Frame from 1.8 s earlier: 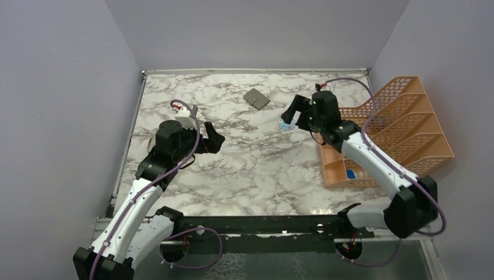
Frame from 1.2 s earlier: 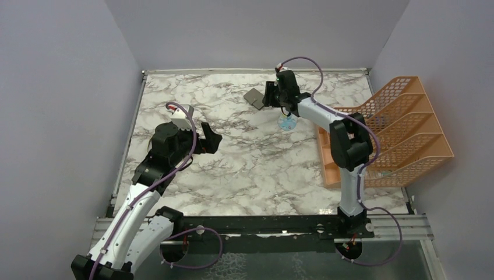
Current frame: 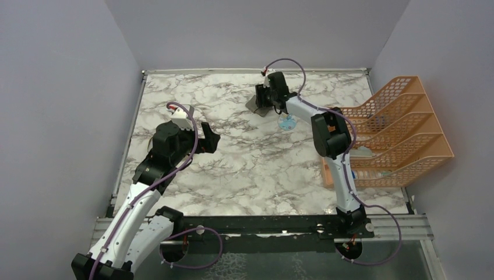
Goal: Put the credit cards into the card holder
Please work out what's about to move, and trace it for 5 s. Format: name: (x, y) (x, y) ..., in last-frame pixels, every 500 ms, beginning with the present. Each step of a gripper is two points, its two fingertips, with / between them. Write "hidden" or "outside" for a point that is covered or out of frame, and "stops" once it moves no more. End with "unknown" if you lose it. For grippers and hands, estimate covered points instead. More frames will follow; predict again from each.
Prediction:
grey folding card holder with blue lining: (259, 105) (252, 129) (241, 159) (243, 167) (244, 171) (244, 171) (245, 170) (245, 168) (243, 160) stops
robot's left gripper: (197, 133)/(219, 135) (196, 133)/(218, 135) (193, 132)/(215, 134) (186, 132)/(209, 132) (180, 132)/(203, 131) (179, 132)/(203, 131) (179, 132)/(202, 131) (195, 141)/(213, 140) (227, 159)/(238, 157) (237, 163)/(237, 163) (236, 162)/(236, 162)
robot's right gripper: (256, 104)/(265, 102) (250, 128)/(258, 122) (236, 157)/(242, 147) (239, 163)/(245, 159) (243, 169)/(250, 167) (241, 170)/(248, 169) (246, 172)/(249, 171) (249, 168)/(251, 167) (248, 162)/(250, 161) (244, 167)/(245, 166) (248, 168)/(257, 163)

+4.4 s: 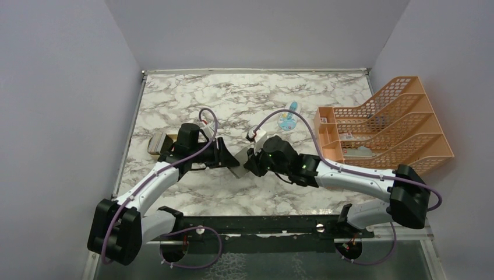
grey folding card holder with blue lining: (241, 162) (240, 160) (240, 159) (240, 157) (240, 157) (249, 173) (256, 178) (254, 179) (256, 177) (258, 177) (260, 176)
robot's left gripper: (234, 163)/(239, 162) (237, 163)/(237, 163) (234, 157)/(234, 157) (234, 156)/(234, 156) (234, 156)/(234, 156) (230, 163)/(235, 161) (228, 167)/(237, 163) (231, 169)/(240, 165) (239, 176)/(246, 173) (240, 177)/(247, 174) (244, 176)/(249, 174)
robot's right gripper: (244, 165)/(246, 164) (247, 168)/(252, 164) (243, 162)/(255, 165) (240, 159)/(250, 164) (254, 165)/(256, 166) (261, 162)/(262, 162) (259, 160)/(260, 159) (263, 158)/(264, 158) (278, 165)/(280, 165) (283, 169)/(284, 169) (285, 172)/(286, 172)

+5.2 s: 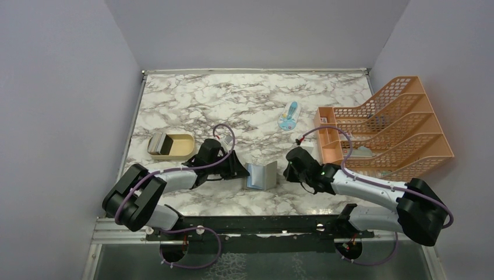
robot's left gripper: (247, 174)/(249, 174) (251, 174)/(251, 174) (253, 170)/(253, 170) (250, 171)/(250, 171) (250, 173)/(250, 173) (249, 173)/(249, 173) (249, 174)/(249, 174) (249, 175)/(249, 175) (248, 174)/(248, 174) (250, 173)/(250, 173) (237, 171)/(248, 166)
robot's right gripper: (285, 172)/(286, 172) (285, 172)/(288, 172) (266, 163)/(277, 163) (251, 177)/(264, 176) (250, 181)/(263, 179) (250, 180)/(262, 179) (258, 180)/(270, 179) (264, 173)/(277, 172) (252, 170)/(263, 169) (257, 172)/(270, 172) (257, 172)/(271, 172)

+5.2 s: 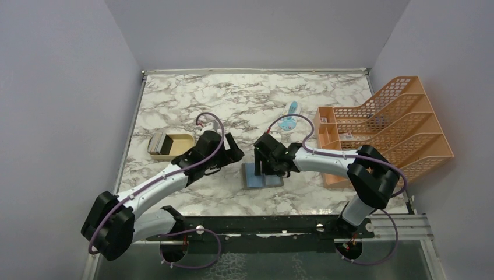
robot's left gripper: (225, 159)/(242, 153) (184, 137)/(204, 132) (167, 135)/(188, 135) (158, 131)/(178, 134) (151, 135)/(170, 137) (150, 136)/(168, 138) (154, 134)/(170, 137) (153, 137)/(169, 140) (154, 141)/(167, 144) (155, 140)/(163, 142) (159, 139)/(160, 139)

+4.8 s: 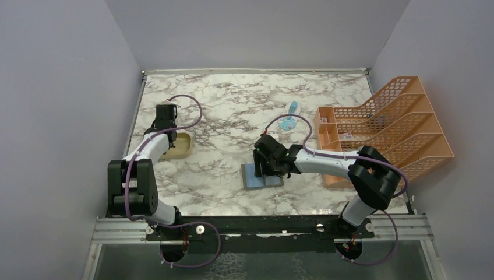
black credit card: hidden hidden (196, 135) (213, 138) (241, 157) (252, 170) (257, 174) (258, 174) stops
robot's left gripper: (156, 139)/(160, 140) (164, 136)/(164, 136) (181, 129)/(181, 129) (212, 135)/(212, 135) (240, 155)/(240, 155) (254, 168)/(254, 168) (256, 171)/(256, 171) stops
robot's right gripper: (256, 173)/(269, 172) (256, 174)/(269, 172) (254, 172)/(267, 170) (261, 170)/(267, 169) (269, 173)/(273, 172) (273, 176)/(276, 176) (276, 177)/(279, 177) (277, 180)/(280, 179) stops

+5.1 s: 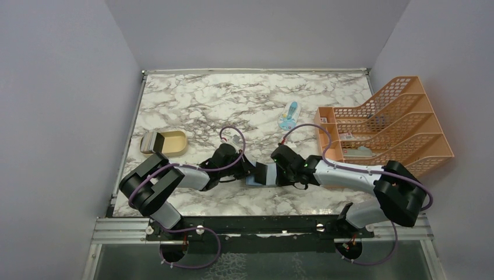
robot's left gripper: (259, 170)/(259, 170) (260, 171)/(260, 171) (261, 171)/(261, 171) (260, 172)/(263, 171) (257, 172)/(262, 171) (261, 173)/(264, 171) (268, 174)/(271, 173) (268, 174)/(273, 173) (264, 176)/(270, 174) (253, 168)/(262, 167) (240, 171)/(249, 169)
robot's right gripper: (276, 182)/(279, 181) (273, 181)/(276, 181) (274, 182)/(277, 182) (276, 177)/(280, 176) (279, 178)/(283, 178) (280, 180)/(283, 180) (280, 180)/(283, 180) (280, 180)/(284, 180) (274, 172)/(278, 172) (268, 173)/(272, 173) (268, 176)/(271, 177)

